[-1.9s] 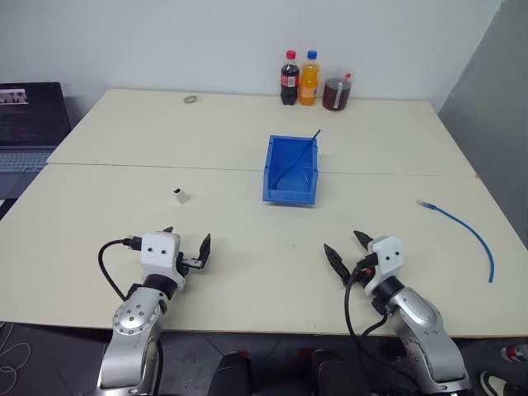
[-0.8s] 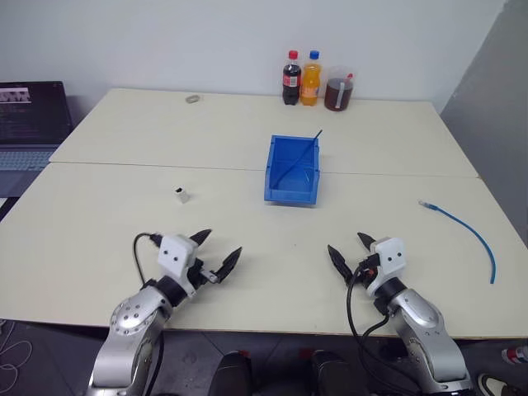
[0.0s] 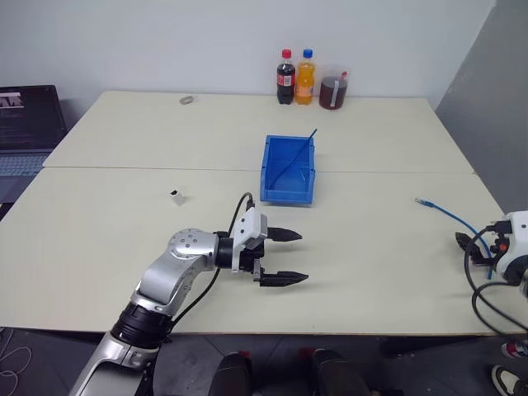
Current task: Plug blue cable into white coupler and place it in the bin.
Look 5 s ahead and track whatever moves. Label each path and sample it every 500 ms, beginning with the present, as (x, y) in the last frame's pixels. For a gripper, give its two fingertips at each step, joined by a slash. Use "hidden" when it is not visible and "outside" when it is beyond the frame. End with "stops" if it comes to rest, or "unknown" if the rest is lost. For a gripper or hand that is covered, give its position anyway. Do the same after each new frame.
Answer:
blue network cable: (472, 230) (472, 230) (475, 231) (411, 225) (319, 233) (305, 236) (307, 236) (307, 237) (337, 207) (353, 190) (354, 189)
left gripper: (302, 238)/(309, 276) (307, 240)/(312, 280) (306, 239)/(311, 280) (253, 278)/(257, 317) (218, 261)/(230, 291) (223, 240)/(238, 266) (244, 233)/(255, 254) (252, 242)/(256, 249) (270, 225)/(274, 230) (277, 217)/(281, 222) (277, 216)/(281, 221)
right gripper: (455, 233)/(492, 225) (467, 238)/(492, 236) (483, 242)/(488, 238) (417, 227)/(422, 223) (327, 234)/(330, 230) (312, 247)/(317, 233) (322, 258)/(329, 236) (323, 251)/(331, 228) (302, 251)/(314, 233) (289, 225)/(302, 215) (277, 215)/(285, 210)

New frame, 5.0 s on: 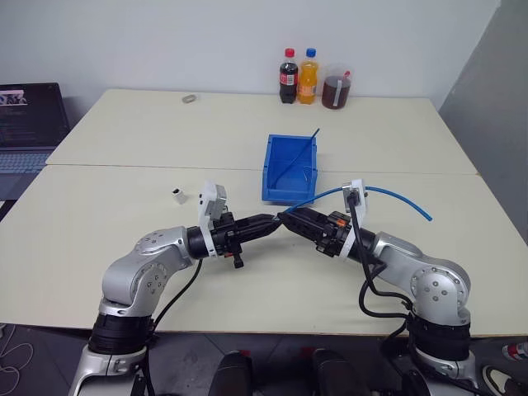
blue network cable: (354, 189) (356, 194) (349, 196) (353, 196) (359, 194) (370, 192) (378, 192) (380, 194) (380, 196) (383, 197) (382, 199)
white coupler: (182, 196) (182, 196) (182, 196) (182, 196) (182, 196) (182, 196) hidden hidden hidden (190, 206) (240, 229)
left gripper: (277, 216)/(281, 221) (277, 220)/(282, 226) (270, 230)/(278, 243) (199, 215)/(230, 224) (166, 209)/(206, 211) (161, 204)/(197, 197) (163, 203)/(197, 193) (168, 201)/(197, 190) (175, 199)/(190, 193) (184, 205)/(197, 205) (240, 226)/(250, 236)
right gripper: (277, 215)/(285, 210) (281, 215)/(285, 211) (276, 218)/(280, 215) (282, 218)/(286, 215) (288, 216)/(292, 213) (298, 214)/(303, 210) (306, 214)/(310, 210) (308, 216)/(312, 212) (308, 217)/(312, 214) (310, 218)/(314, 215) (307, 229)/(311, 224)

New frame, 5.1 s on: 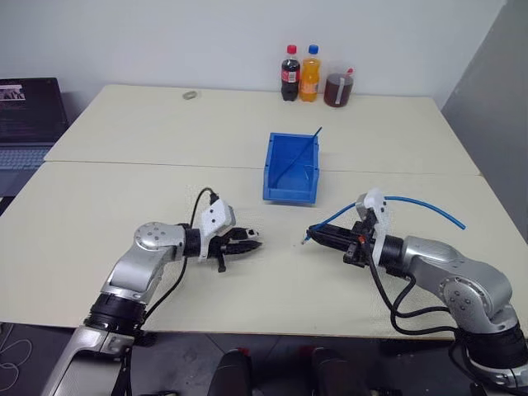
blue network cable: (382, 200) (366, 206) (338, 211) (327, 214) (322, 217) (319, 218) (316, 220) (312, 220) (309, 220) (318, 220) (331, 190)
white coupler: (252, 235) (265, 256) (267, 262) (268, 262) (268, 262) (268, 263) (269, 264) (268, 265) (267, 266) (269, 264) (269, 238)
left gripper: (254, 231)/(262, 243) (267, 252)/(273, 268) (269, 259)/(273, 275) (270, 259)/(274, 274) (271, 258)/(275, 273) (271, 259)/(275, 273) (271, 260)/(275, 275) (270, 262)/(274, 277) (269, 264)/(273, 278) (267, 257)/(272, 278) (251, 226)/(261, 262)
right gripper: (306, 232)/(309, 227) (295, 242)/(298, 236) (276, 250)/(277, 242) (268, 253)/(270, 246) (266, 255)/(266, 248) (265, 257)/(265, 250) (265, 260)/(265, 253) (265, 262)/(265, 255) (265, 263)/(265, 257) (269, 261)/(269, 253) (271, 229)/(273, 221)

